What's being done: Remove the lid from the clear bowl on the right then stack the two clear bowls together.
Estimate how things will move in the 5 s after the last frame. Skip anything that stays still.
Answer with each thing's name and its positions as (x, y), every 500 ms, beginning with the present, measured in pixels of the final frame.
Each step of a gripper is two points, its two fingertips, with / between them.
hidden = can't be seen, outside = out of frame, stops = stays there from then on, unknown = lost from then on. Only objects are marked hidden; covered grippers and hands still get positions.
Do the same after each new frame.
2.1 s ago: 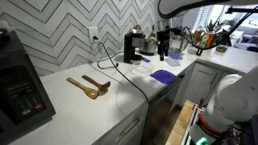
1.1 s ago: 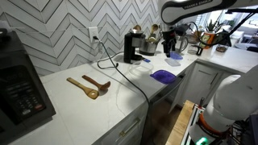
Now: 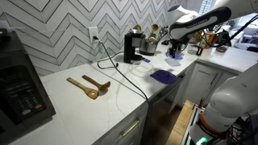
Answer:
gripper: (179, 50)/(174, 57) (178, 52)/(174, 59) (178, 52)/(174, 59) (178, 51)/(174, 59) (178, 52)/(174, 59) (176, 53)/(173, 61) (176, 54)/(173, 61) (176, 55)/(173, 61) stops

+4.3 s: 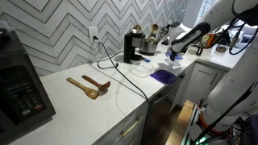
light blue lid: (175, 56) (175, 56) (175, 56) (175, 56) (175, 56) (174, 55) (173, 55) (173, 54) (169, 48) (163, 51) (160, 57)
gripper: (175, 56)/(173, 61) (175, 56)/(173, 60) (175, 57)/(173, 60) (175, 57)/(173, 60) (175, 57)/(173, 60) (175, 57)/(173, 60) (174, 57)/(174, 58) (175, 55)/(174, 56) (173, 48)/(173, 49) (166, 49)/(166, 50) (162, 57)/(162, 58)

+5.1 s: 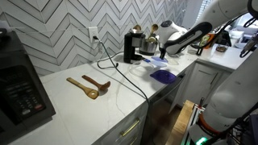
small clear bowl: (172, 59) (172, 59) (172, 59) (172, 59) (172, 59) (172, 59) (172, 59) (171, 59) (170, 58) (165, 54) (163, 52)
gripper: (163, 58)/(162, 59) (164, 53)/(161, 58) (174, 44)/(168, 51) (177, 46)/(170, 51) (182, 50)/(174, 52) (183, 53)/(174, 53) (184, 56)/(176, 56) (180, 59)/(175, 59) (177, 58)/(176, 58) (173, 54)/(172, 54) (171, 54)/(170, 54)

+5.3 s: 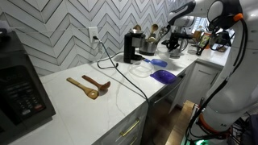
small clear bowl: (162, 52) (155, 54) (150, 50) (148, 51) (147, 51) (144, 53) (141, 57) (140, 59) (139, 61) (139, 63) (139, 64)
gripper: (170, 53)/(169, 53) (161, 56)/(160, 56) (156, 54)/(155, 54) (153, 55)/(152, 54) (153, 55)/(152, 55) (151, 55)/(150, 55) (148, 59)/(148, 59) (147, 62)/(146, 62) (146, 64)/(145, 64) stops

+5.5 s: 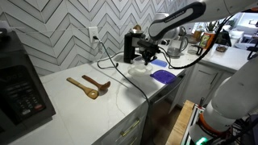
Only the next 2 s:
gripper: (146, 65)/(146, 65) (145, 67)/(144, 67) (145, 69)/(144, 68) (147, 70)/(141, 66) (149, 66)/(140, 61)

